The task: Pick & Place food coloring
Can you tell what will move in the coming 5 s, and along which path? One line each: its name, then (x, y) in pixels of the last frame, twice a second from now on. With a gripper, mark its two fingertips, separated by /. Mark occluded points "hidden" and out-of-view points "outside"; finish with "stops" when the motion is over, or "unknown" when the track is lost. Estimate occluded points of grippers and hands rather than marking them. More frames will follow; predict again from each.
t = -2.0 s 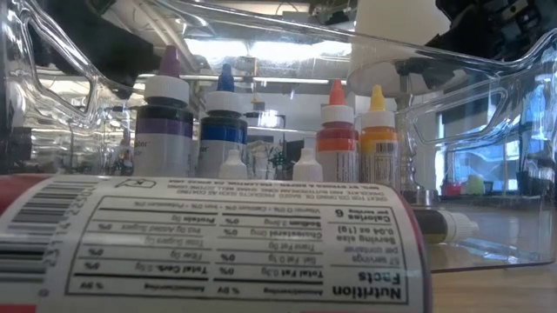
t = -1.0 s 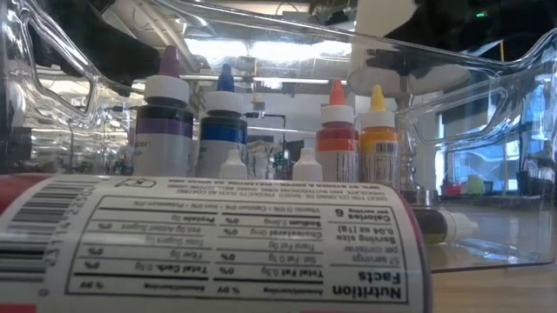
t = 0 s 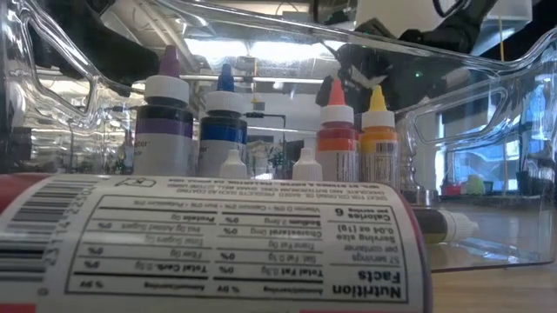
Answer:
clear plastic bin: (280, 148) (280, 148) (280, 148) (280, 148) (280, 148) (278, 149) (277, 150) (277, 150) (277, 150) (270, 153) (264, 156)
robot's right gripper: (307, 175)/(308, 175) (304, 191)/(304, 190) (305, 177)/(305, 177) (315, 8)/(314, 13) (350, 63)/(346, 67) (341, 146)/(336, 146) (317, 98)/(308, 104) outside (354, 39)/(351, 41) (257, 80)/(257, 81) outside

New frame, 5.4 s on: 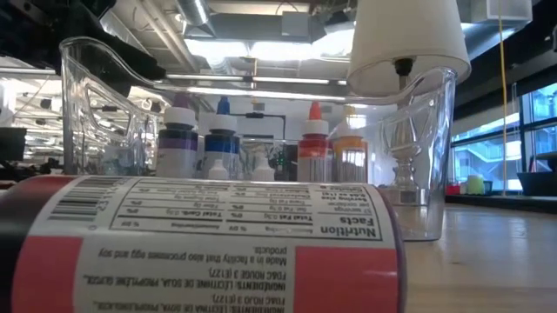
small red dropper bottle: hidden hidden hidden hidden hidden hidden hidden hidden hidden (275, 28) (265, 58)
robot's left gripper: (164, 71)/(157, 65) (163, 74)/(157, 69) (162, 78)/(156, 73) (162, 79)/(156, 75) stops
robot's right gripper: outside (332, 10)/(331, 12) (308, 63)/(311, 61) (263, 133)/(269, 124) (255, 163)/(258, 154) (254, 167)/(251, 161) (259, 196)/(253, 190) (258, 206)/(255, 202) (258, 191)/(258, 189) (278, 57)/(276, 59) outside

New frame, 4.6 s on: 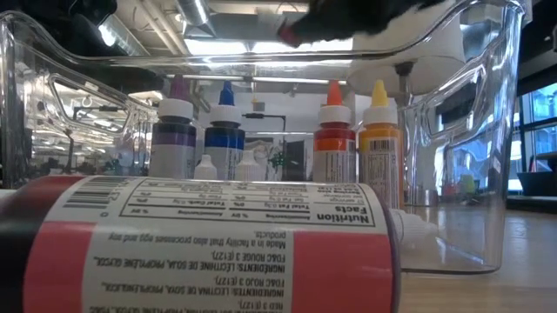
small red dropper bottle: (275, 28) (262, 65) (259, 103) (290, 138) hidden hidden hidden hidden hidden hidden hidden
robot's left gripper: (163, 83)/(157, 78) (163, 83)/(157, 78) (162, 84)/(156, 80) (162, 85)/(156, 81) (162, 85)/(156, 81) (162, 85)/(156, 81) (165, 83)/(160, 78) (167, 10)/outside outside outside (60, 82)/(22, 58)
robot's right gripper: (287, 35)/(283, 38) (286, 2)/(281, 7) (275, 105)/(270, 107) (312, 137)/(303, 139) (322, 133)/(303, 138) (398, 26)/(378, 41) (443, 25)/(422, 38) (441, 55)/(423, 64) (430, 64)/(415, 73) (431, 65)/(416, 74) (431, 69)/(417, 78)

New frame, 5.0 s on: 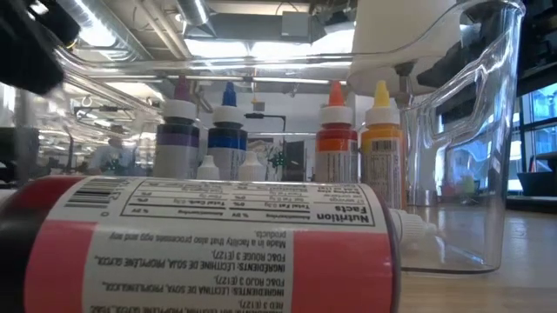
clear plastic bin: (265, 157) (315, 162) (319, 162) stops
robot's left gripper: (60, 82)/(22, 58) (177, 154)/(172, 154) (137, 40)/(126, 23) (91, 108)/(73, 100) (110, 170)/(89, 170) (119, 122)/(64, 94) (92, 130)/outside (66, 180)/outside (90, 193)/outside (104, 231)/outside (93, 250)/outside

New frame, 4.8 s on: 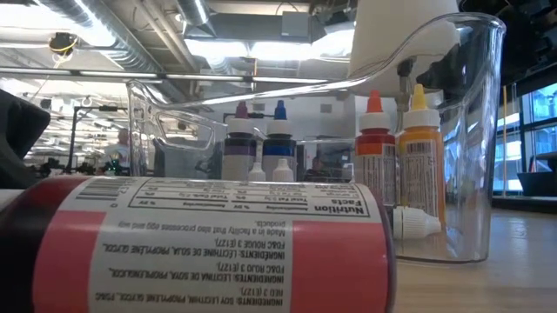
large pink food coloring bottle: (193, 248) (193, 248) hidden hidden hidden hidden (34, 121) (37, 163) stops
robot's left gripper: (93, 248)/outside (97, 242)/outside (81, 244)/(28, 265) outside outside (111, 71)/(111, 65) (25, 96)/(25, 93) (38, 137)/(34, 134) (39, 138)/(35, 136) (48, 124)/(44, 118) (129, 55)/(130, 42)
robot's right gripper: (431, 68)/(417, 79) (431, 68)/(417, 79) (431, 68)/(417, 79) (428, 57)/(413, 66) (427, 57)/(413, 66) (431, 72)/(416, 80) (431, 72)/(416, 80) (432, 75)/(417, 82) (433, 81)/(418, 87) stops

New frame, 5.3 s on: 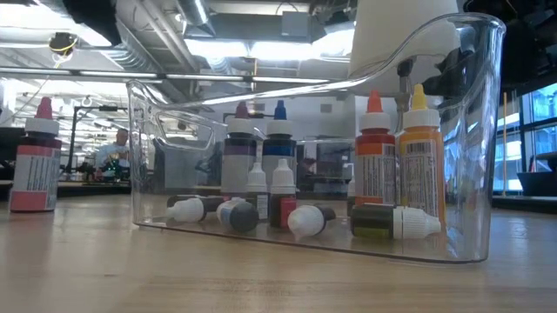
large pink food coloring bottle: (37, 163) (37, 163) (37, 163) (37, 163) (37, 163) (37, 163) (35, 163) (35, 163) (70, 132) (159, 55) (212, 9)
robot's left gripper: (119, 42)/(114, 25) (120, 40)/(113, 16) (108, 52)/(104, 31) (71, 94)/(75, 88) (59, 104)/(68, 103) (55, 104)/(64, 105) (38, 132)/(46, 135) (36, 132)/(41, 132) (47, 127)/(49, 126) (125, 33)/(128, 25) outside

